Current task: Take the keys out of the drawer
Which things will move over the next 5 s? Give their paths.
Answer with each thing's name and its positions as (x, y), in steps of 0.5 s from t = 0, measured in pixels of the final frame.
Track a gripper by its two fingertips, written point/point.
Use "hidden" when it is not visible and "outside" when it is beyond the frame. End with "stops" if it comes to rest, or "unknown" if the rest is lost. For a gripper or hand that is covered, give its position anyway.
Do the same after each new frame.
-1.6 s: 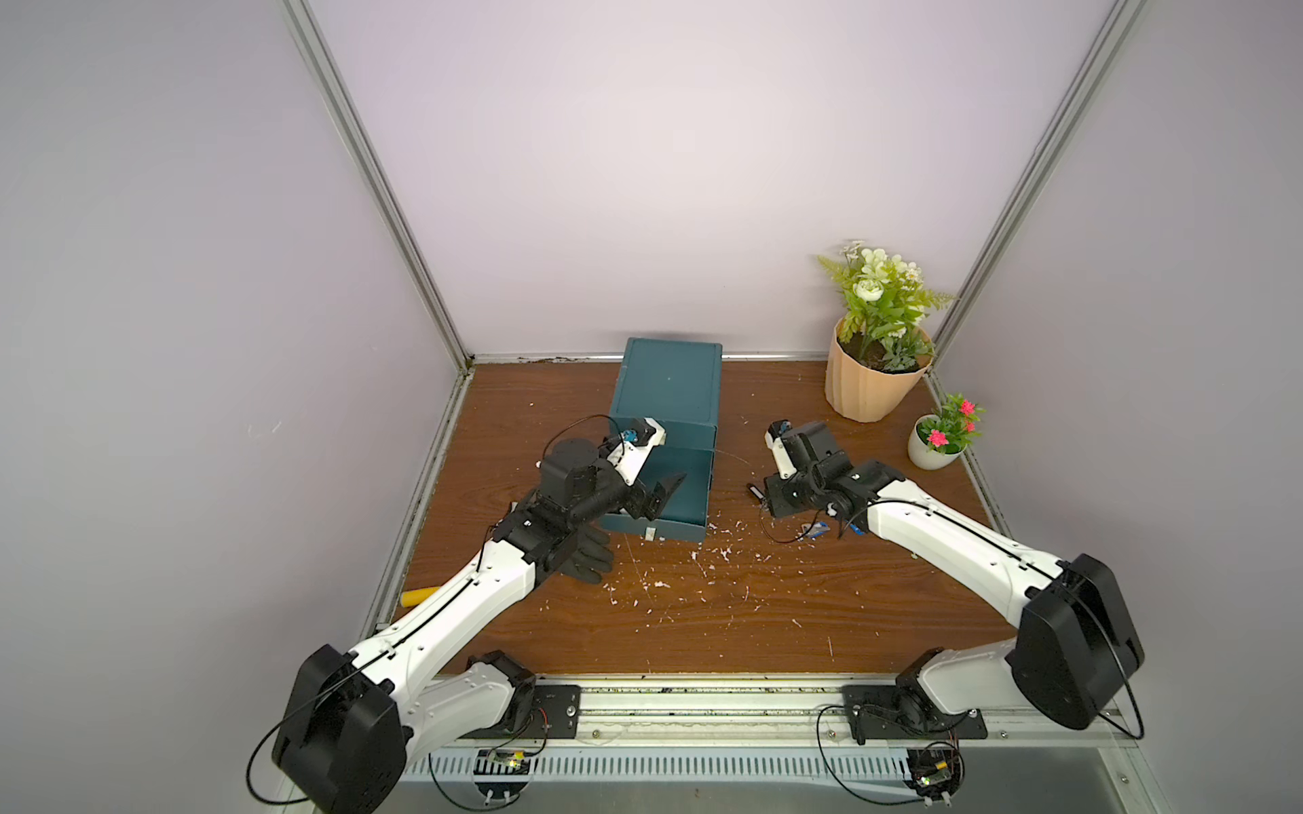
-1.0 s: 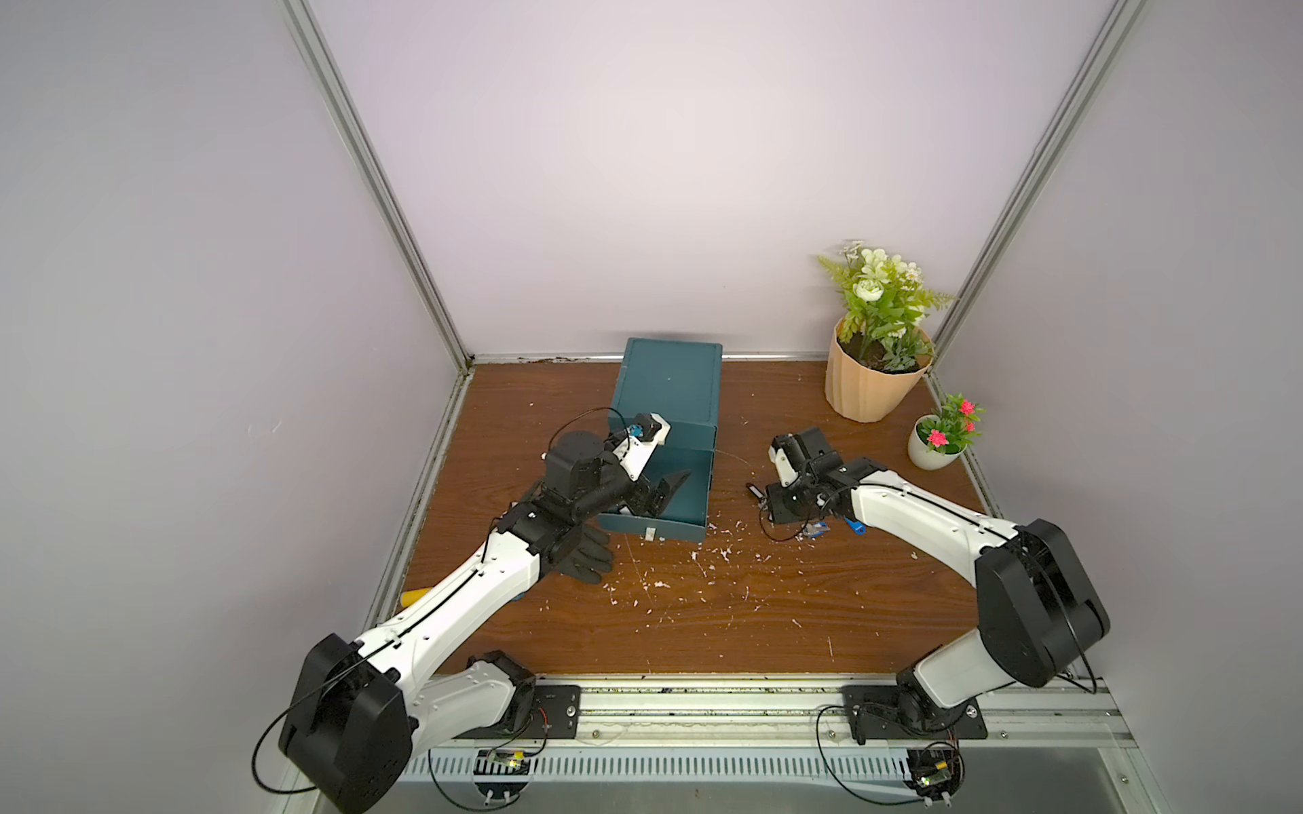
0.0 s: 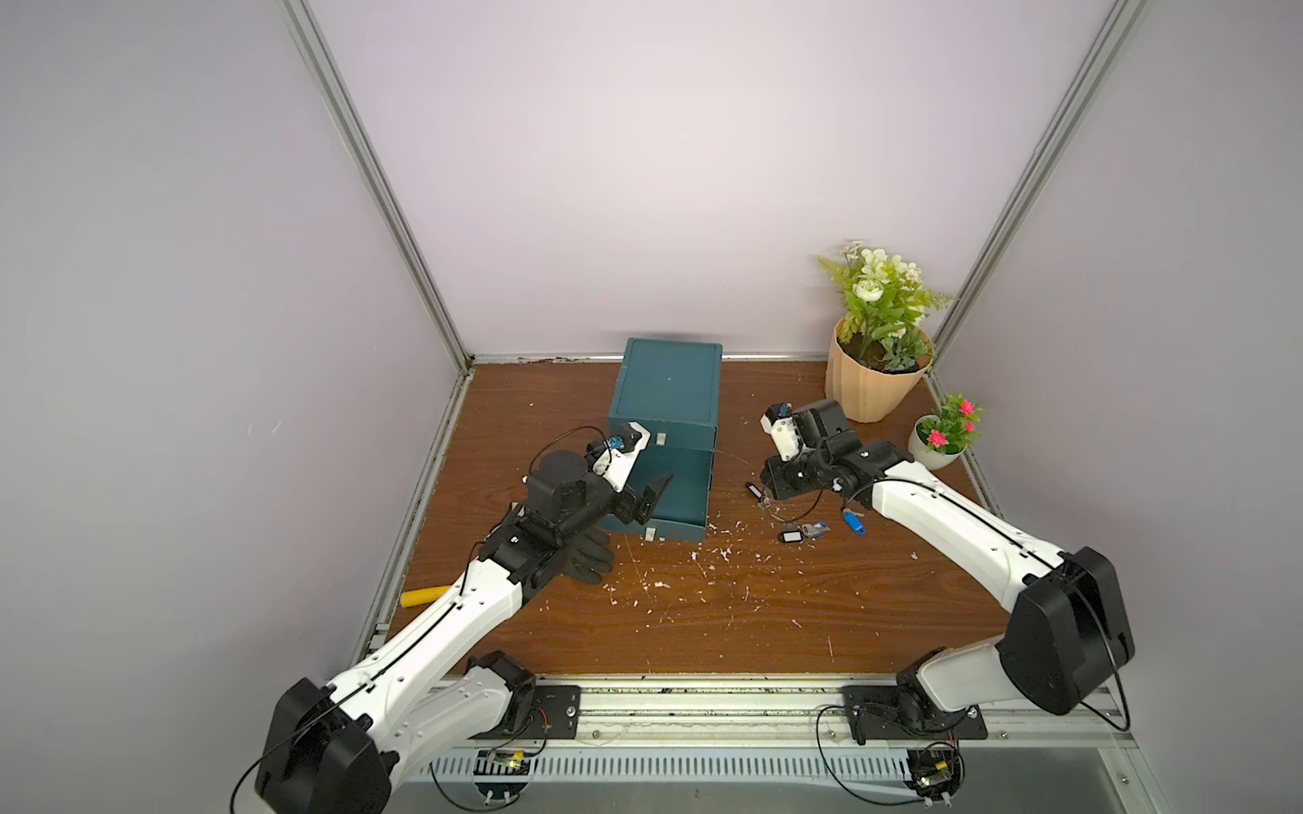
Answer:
robot's left gripper: (635, 444)/(671, 474) (581, 451)/(625, 460) (557, 475)/(595, 467) (560, 498)/(598, 494) stops
robot's right gripper: (760, 477)/(769, 474) (706, 445)/(711, 435) (667, 485)/(666, 472) (655, 497)/(652, 484) (637, 498)/(632, 485) (629, 506)/(623, 493) (626, 510)/(621, 498) (624, 486)/(623, 483) (623, 488)/(621, 477) (614, 497)/(611, 484) (610, 503)/(608, 490)

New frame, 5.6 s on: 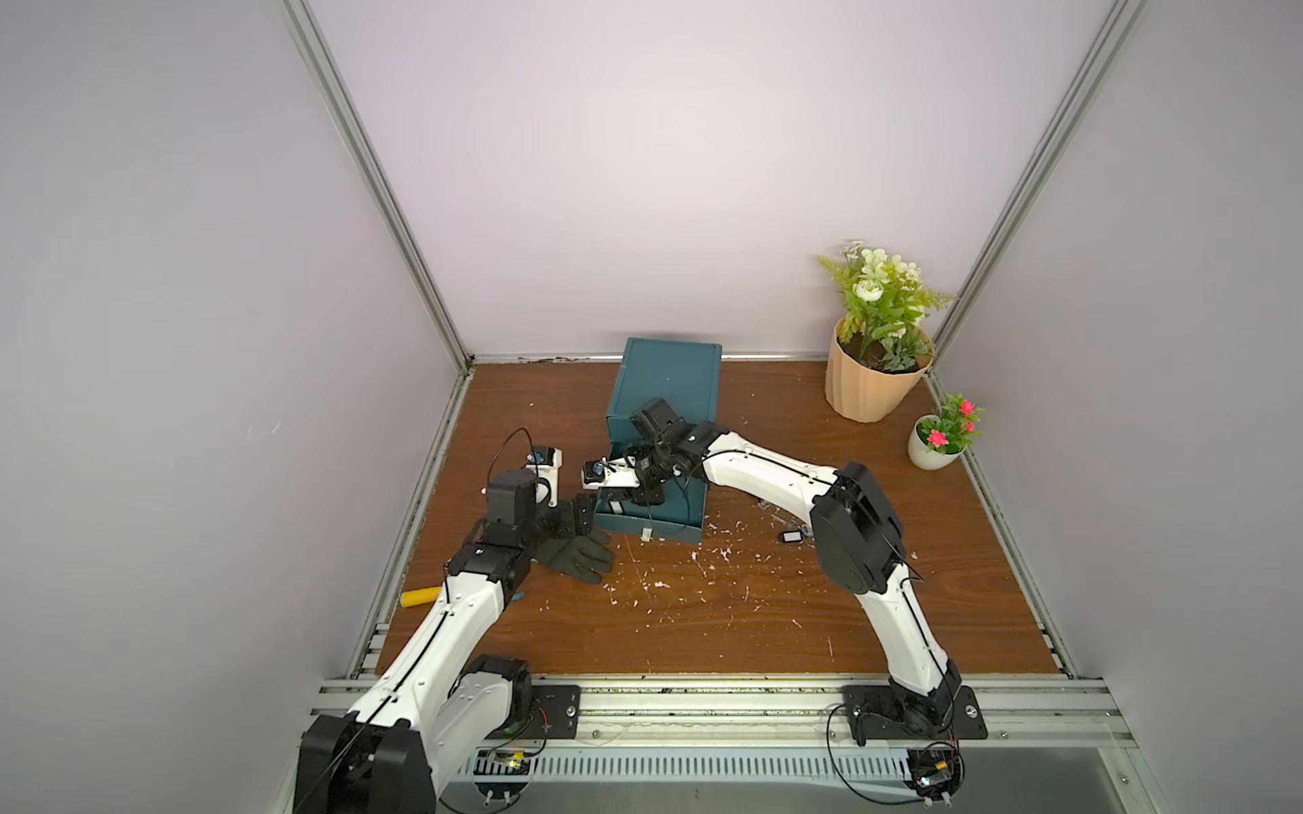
key with black tag: (617, 505) (616, 502) (619, 497) (622, 495) (622, 495) (623, 495) (623, 494) (621, 492) (622, 492) (629, 487) (650, 474)
robot's left gripper: (556, 495)/(596, 496) (556, 494)/(596, 496) (556, 493)/(596, 495) (555, 492)/(596, 494) (555, 491)/(596, 493) (555, 494)/(595, 496) (555, 495)/(595, 497) (555, 495)/(595, 497) (551, 492)/(592, 495) (544, 478)/(587, 483) (550, 449)/(592, 460)
robot's right gripper: (607, 499)/(606, 489) (607, 493)/(607, 487) (610, 485)/(610, 483) (619, 481)/(619, 481) (619, 482)/(619, 473) (614, 486)/(616, 474) (616, 483)/(617, 472) (616, 478)/(617, 476) (617, 477)/(617, 477) (625, 473)/(625, 473) (637, 458)/(637, 458)

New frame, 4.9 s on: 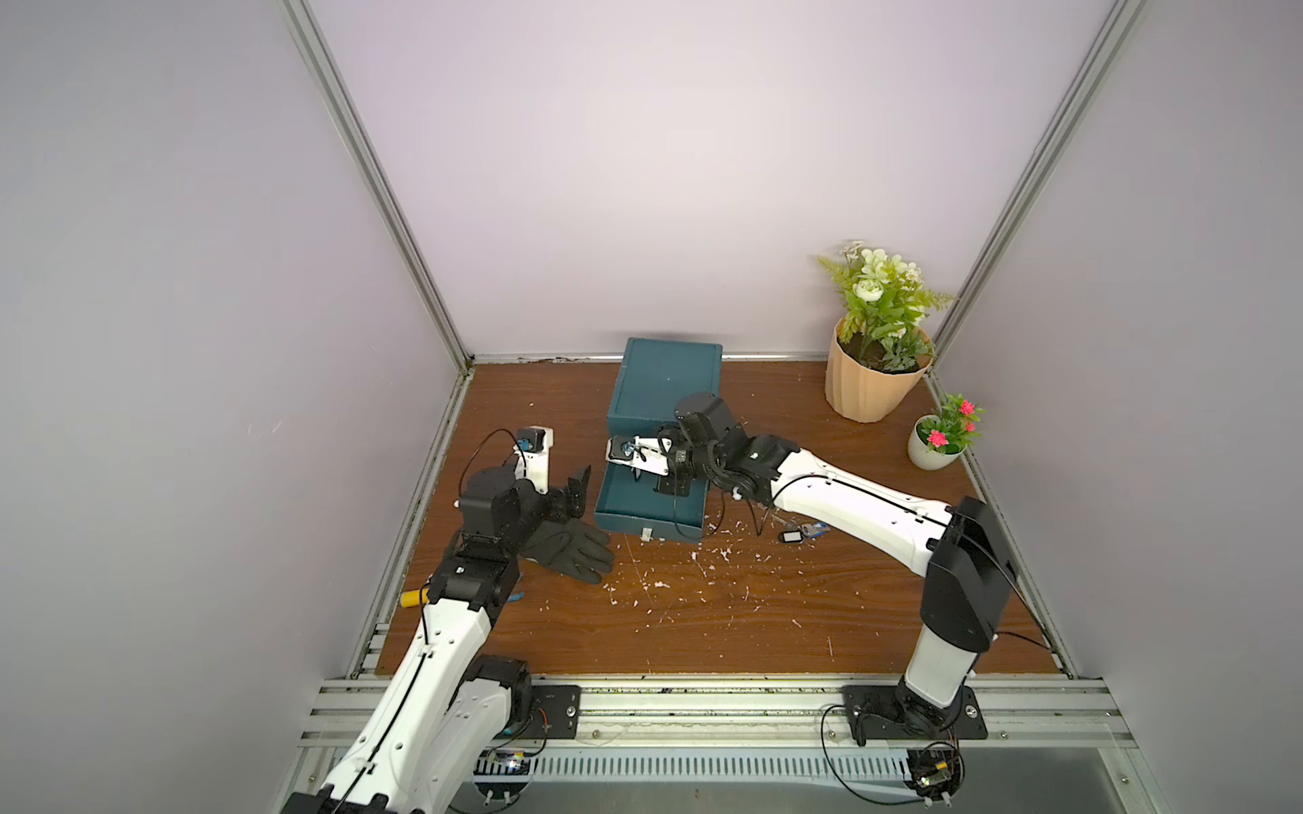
key with black tag: (637, 474) (702, 474) (757, 501) (751, 513) (744, 519) stops
teal drawer: (656, 492) (656, 492) (656, 492) (656, 492) (656, 492) (656, 492) (657, 486) (658, 476) (660, 468) (660, 466) (662, 455)
robot's left gripper: (546, 459)/(589, 467) (593, 434)/(631, 455) (645, 444)/(674, 478) (646, 451)/(674, 484) (639, 501)/(642, 504) (636, 534)/(636, 534) (644, 520)/(644, 520) (646, 490)/(646, 490) (644, 485)/(644, 485) (636, 509)/(636, 509) (645, 483)/(645, 483)
robot's right gripper: (632, 461)/(632, 461) (704, 456)/(704, 456) (760, 482)/(761, 482) (748, 491)/(761, 486) (720, 376)/(744, 373) (684, 368)/(707, 371) (684, 374)/(707, 375) (689, 379)/(711, 379) stops

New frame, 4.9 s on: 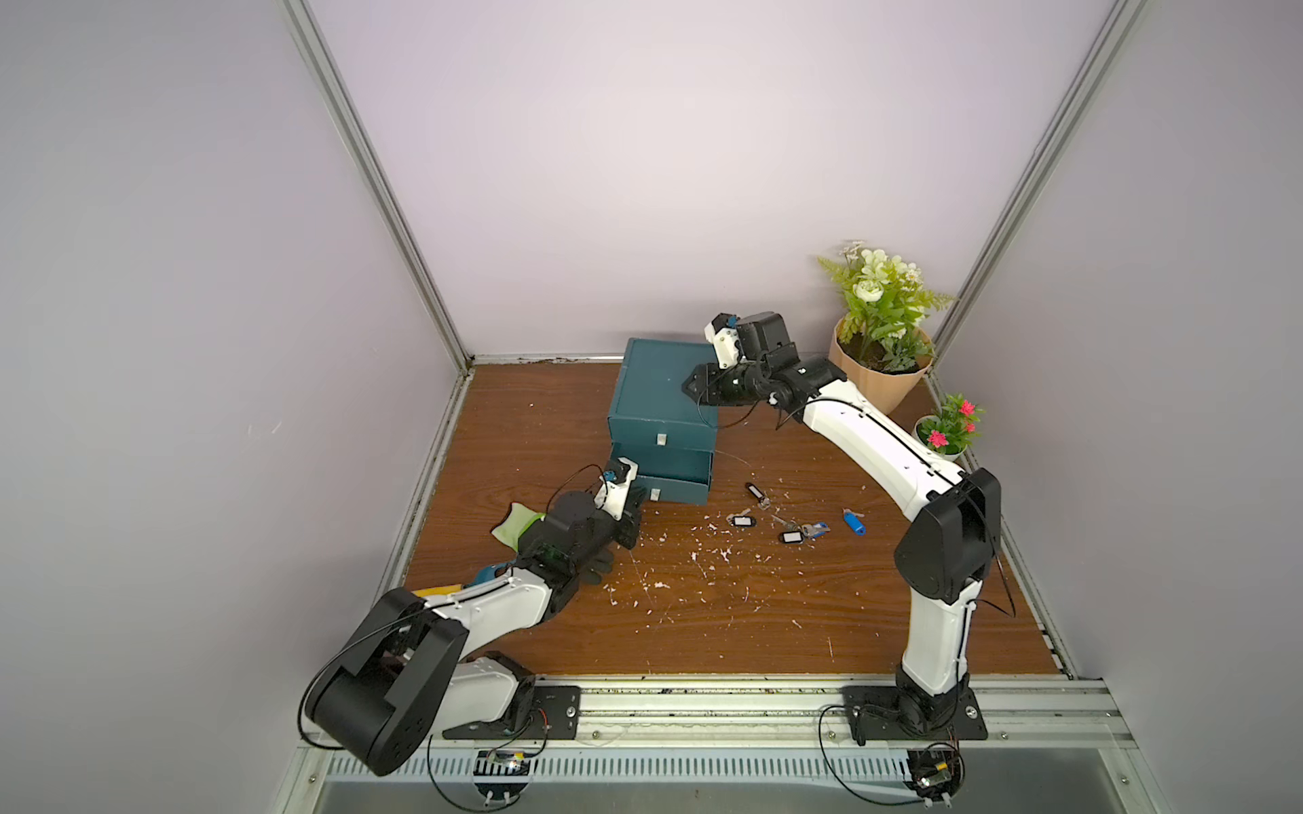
teal drawer: (662, 458) (664, 447) (664, 441) stops
teal drawer: hidden hidden hidden hidden (664, 452) (664, 452) (664, 452) (664, 452) (664, 452) (658, 470) (654, 481)
robot's left gripper: (644, 490)/(644, 490) (637, 472)/(637, 472) (640, 459)/(646, 459) (634, 461)/(645, 458) (639, 480)/(650, 473) (653, 496)/(660, 488) (658, 492)/(660, 487) (653, 497)/(656, 488) (665, 481)/(665, 481) (654, 503)/(654, 503) (643, 529)/(644, 528)

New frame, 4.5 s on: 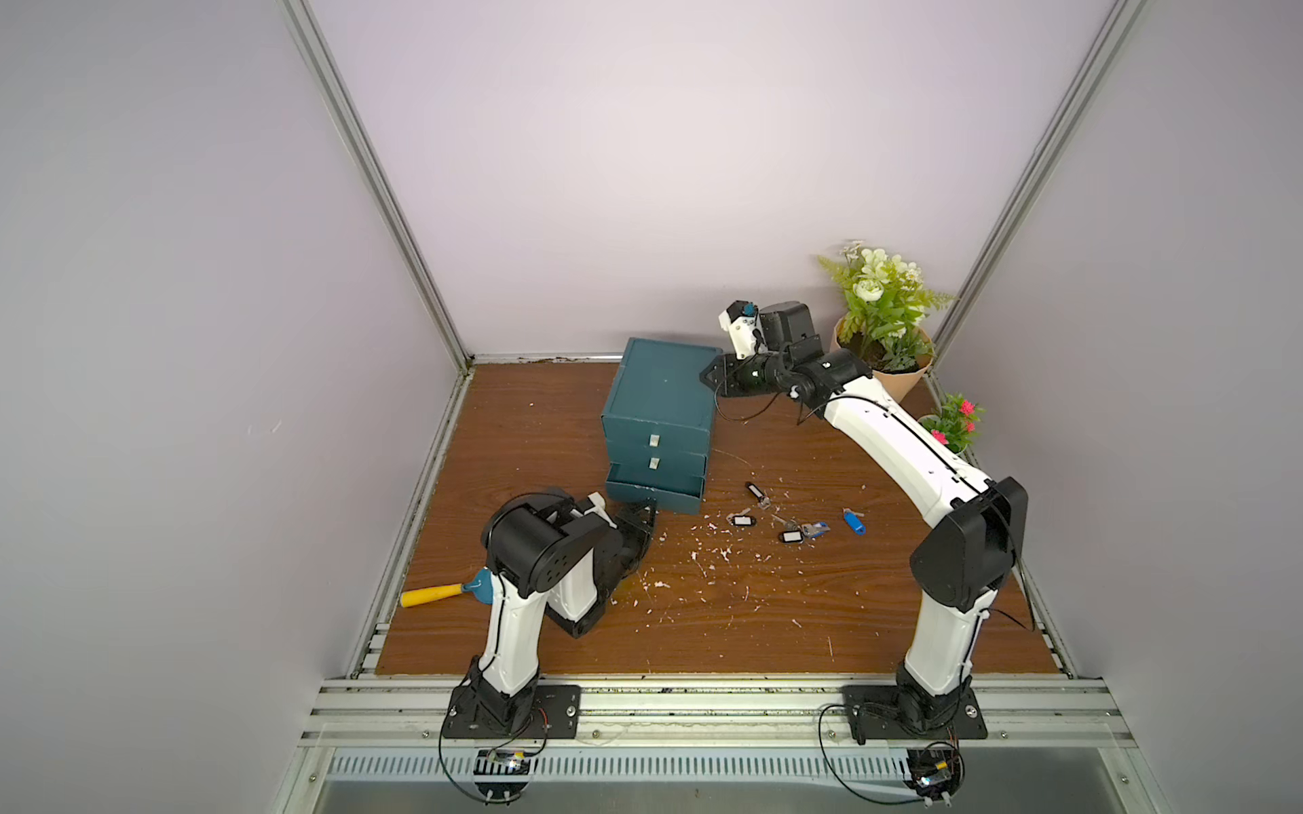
teal drawer: (658, 470) (654, 481) (651, 492) (649, 497) stops
robot's left gripper: (654, 503)/(654, 503) (643, 529)/(644, 528) (644, 535)/(644, 534) (643, 532)/(643, 531) (646, 534)/(646, 534) (647, 541)/(647, 541) stops
robot's right gripper: (702, 375)/(712, 374) (702, 381)/(712, 381) (660, 383)/(671, 376) (640, 481)/(644, 476) (651, 447)/(655, 443) (648, 437)/(652, 433) (653, 431)/(658, 427) (658, 440)/(662, 435) stops

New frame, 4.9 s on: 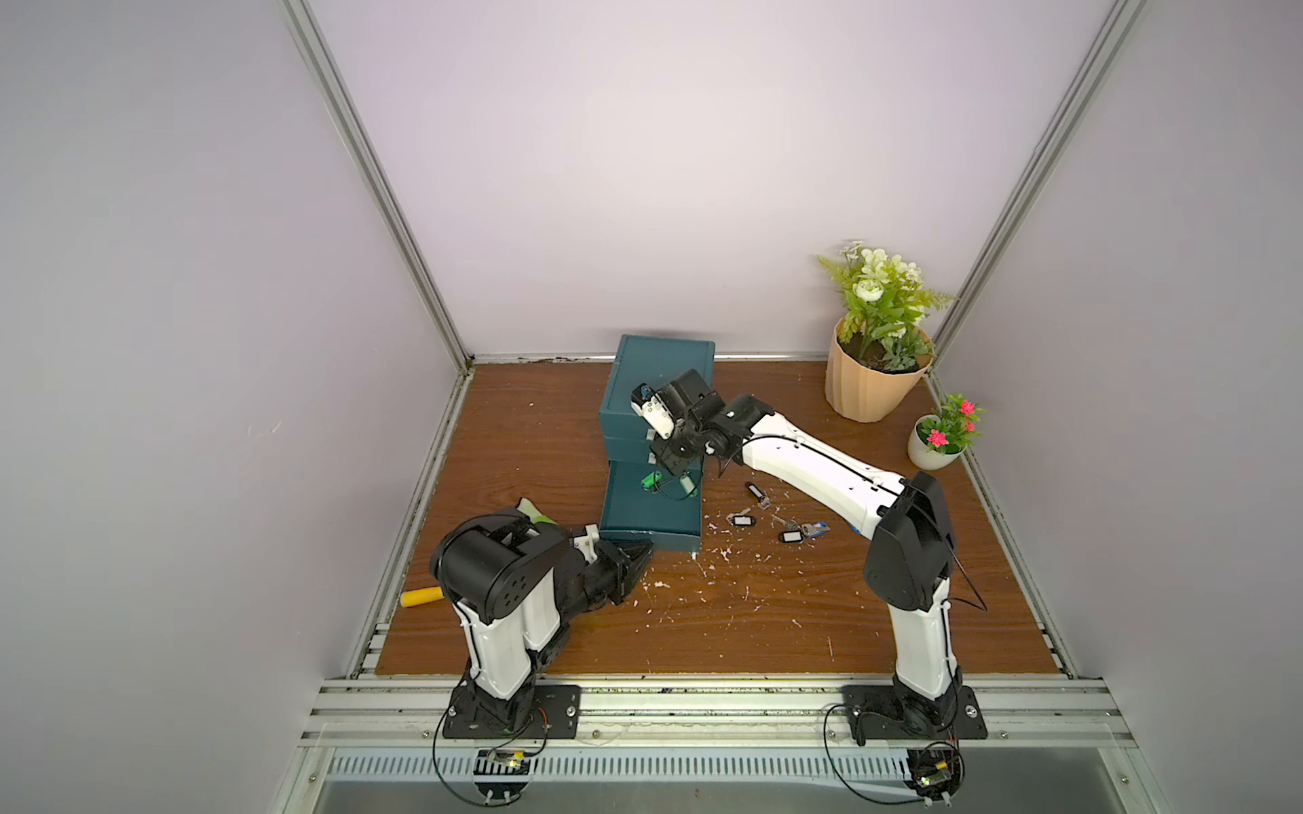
robot's left gripper: (653, 552)/(653, 545) (630, 535)/(629, 514) (590, 552)/(609, 529) (565, 490)/(590, 475) (560, 485)/(587, 469) (558, 486)/(586, 469) (556, 482)/(584, 466) stops
robot's right gripper: (662, 445)/(667, 441) (662, 445)/(667, 441) (666, 451)/(671, 445) (652, 482)/(655, 478) (646, 521)/(647, 518) (636, 544)/(637, 538) (640, 505)/(647, 492) (640, 496)/(648, 483) (642, 491)/(651, 479) (641, 491)/(646, 484) (641, 490)/(642, 489)

